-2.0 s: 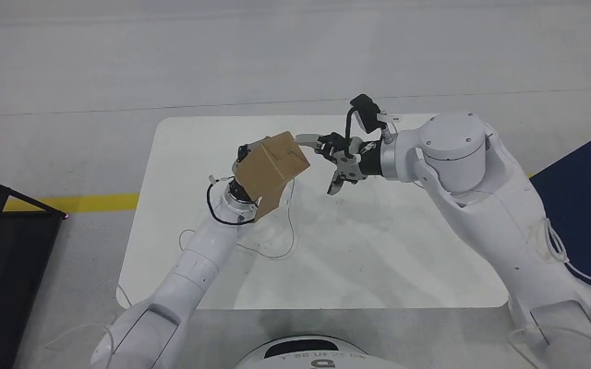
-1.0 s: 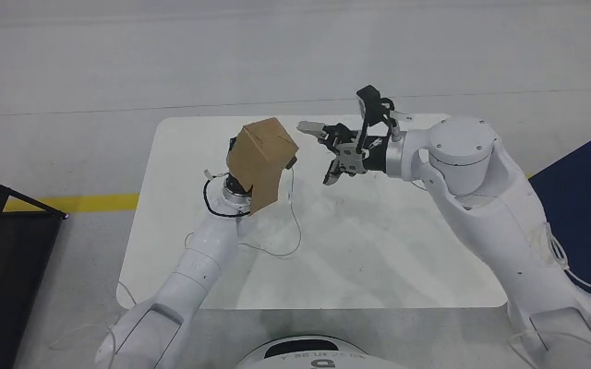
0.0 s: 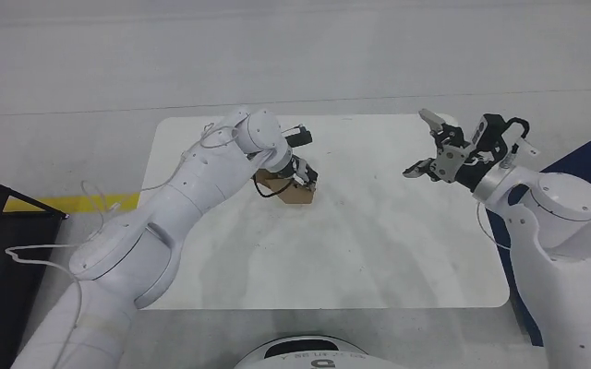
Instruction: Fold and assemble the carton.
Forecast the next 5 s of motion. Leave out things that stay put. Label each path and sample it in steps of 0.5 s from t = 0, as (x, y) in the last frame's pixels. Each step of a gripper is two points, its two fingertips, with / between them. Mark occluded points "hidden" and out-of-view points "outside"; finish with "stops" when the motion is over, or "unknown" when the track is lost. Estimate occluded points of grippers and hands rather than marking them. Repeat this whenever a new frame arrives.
brown cardboard carton: (289, 184) (300, 188) (311, 191) (315, 193) (315, 193) (315, 192) (317, 188) (318, 184) (315, 183) (313, 183) (311, 192)
robot's left gripper: (312, 191)/(323, 190) (302, 173)/(344, 163) (308, 175)/(344, 142) (299, 161)/(322, 119) (249, 163)/(246, 120) stops
robot's right gripper: (423, 109)/(405, 166) (398, 120)/(386, 176) (353, 148)/(362, 192) (357, 148)/(369, 189) (329, 162)/(354, 193) (288, 181)/(340, 168) (300, 187)/(339, 167) (331, 170)/(337, 167) (336, 178)/(341, 179) (331, 175)/(345, 186) (311, 196)/(320, 203)

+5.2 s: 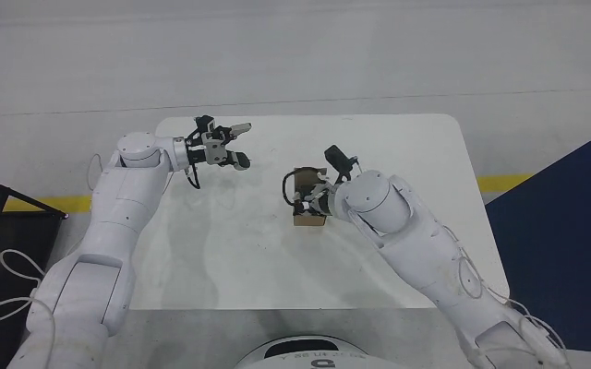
brown cardboard carton: (310, 197) (309, 199) (307, 200) (307, 200) (307, 200) (307, 200) (307, 200) (306, 197) (304, 193) (303, 190) (299, 186)
robot's left gripper: (249, 163)/(247, 120) (249, 163)/(247, 120) (249, 163)/(247, 120) (258, 180)/(261, 140) (265, 211)/(284, 180) (271, 216)/(293, 193) (272, 216)/(298, 192) (285, 214)/(301, 202) (292, 208)/(300, 203) (273, 205)/(301, 184) (253, 195)/(276, 167)
robot's right gripper: (291, 194)/(303, 204) (287, 164)/(305, 180) (288, 154)/(322, 185) (343, 184)/(371, 211) (329, 203)/(350, 218) (313, 204)/(336, 215) (324, 200)/(342, 211) (312, 204)/(333, 212) (309, 201)/(331, 209) (316, 189)/(336, 194) (315, 192)/(317, 192)

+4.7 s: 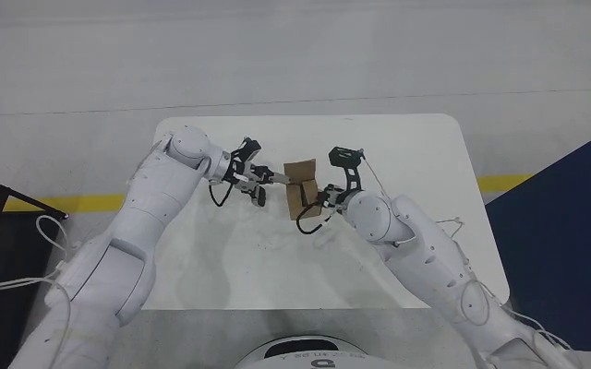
robot's left gripper: (264, 201)/(291, 176) (247, 191)/(270, 163) (255, 192)/(282, 167) (263, 171)/(289, 142) (272, 182)/(303, 159) (273, 195)/(309, 177) (273, 197)/(311, 182) (275, 200)/(313, 186) (275, 189)/(310, 172) (230, 176)/(250, 145) (227, 180)/(240, 149)
robot's right gripper: (313, 191)/(327, 193) (313, 189)/(313, 189) (305, 193)/(336, 190) (301, 198)/(348, 194) (304, 206)/(349, 198) (307, 209)/(350, 200) (306, 210)/(342, 200) (312, 203)/(335, 197) (303, 210)/(344, 193) (297, 202)/(335, 174) (298, 187)/(317, 173)

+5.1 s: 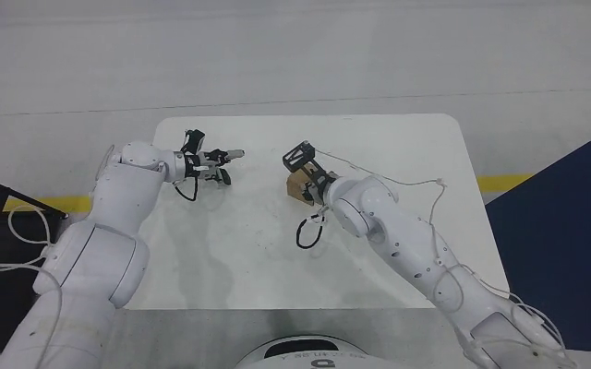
brown cardboard carton: (307, 184) (305, 184) (304, 183) (295, 185) (292, 188) (290, 189) (287, 189) (285, 188) stops
robot's left gripper: (229, 179)/(243, 149) (262, 199)/(283, 174) (265, 201)/(288, 179) (260, 205)/(286, 183) (254, 204)/(282, 182) (250, 203)/(276, 180) (252, 208)/(276, 186) (251, 205)/(274, 182) (244, 202)/(265, 178) (249, 199)/(270, 179) (251, 197)/(272, 177)
robot's right gripper: (299, 187)/(315, 174) (284, 174)/(327, 160) (291, 154)/(334, 160) (297, 159)/(317, 166) (295, 167)/(314, 174) (294, 170)/(312, 177) (288, 173)/(307, 181) (288, 175)/(308, 182) (286, 177)/(303, 183) (283, 180)/(300, 186) (280, 181)/(298, 186)

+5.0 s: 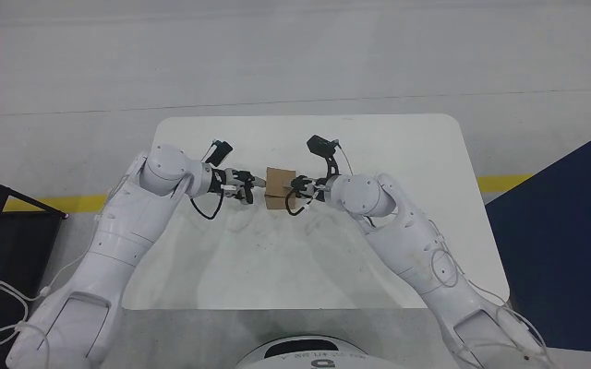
robot's left gripper: (251, 197)/(272, 177) (246, 199)/(270, 178) (234, 196)/(260, 171) (236, 194)/(267, 172) (238, 191)/(267, 171) (243, 185)/(269, 168) (245, 187)/(269, 172) (244, 184)/(265, 170) (236, 194)/(270, 173) (234, 195)/(271, 178) (243, 188)/(274, 167)
robot's right gripper: (280, 181)/(298, 186) (282, 182)/(297, 186) (285, 182)/(295, 184) (286, 181)/(294, 183) (287, 181)/(292, 182) (286, 181)/(291, 182) (284, 181)/(289, 182) (287, 181)/(290, 181) (286, 181)/(289, 182) (293, 176)/(294, 176) (295, 168)/(295, 169)

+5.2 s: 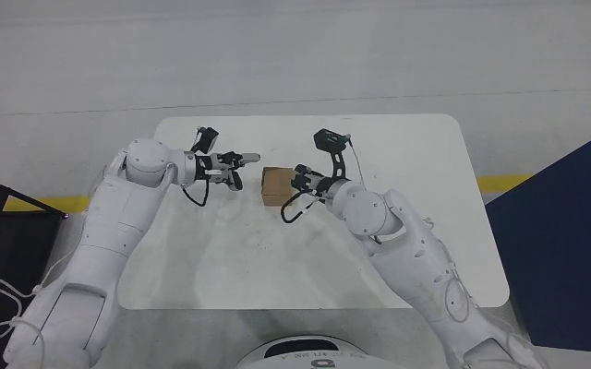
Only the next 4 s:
brown cardboard carton: (277, 186) (277, 186) (277, 186) (283, 186) (293, 185) (296, 185) (294, 185) (296, 186) (298, 188)
robot's left gripper: (241, 183)/(260, 153) (246, 189)/(254, 155) (250, 190)/(259, 156) (256, 193)/(265, 158) (282, 198)/(295, 163) (263, 185)/(258, 146) (244, 173)/(247, 138) (273, 180)/(287, 148) (234, 160)/(240, 132)
robot's right gripper: (291, 173)/(292, 173) (283, 181)/(283, 181) (285, 181)/(285, 181) (287, 180)/(287, 180) (318, 180)/(318, 181) (322, 194)/(323, 194) (316, 189)/(317, 189) (348, 185)/(348, 186) (371, 171)/(378, 181)

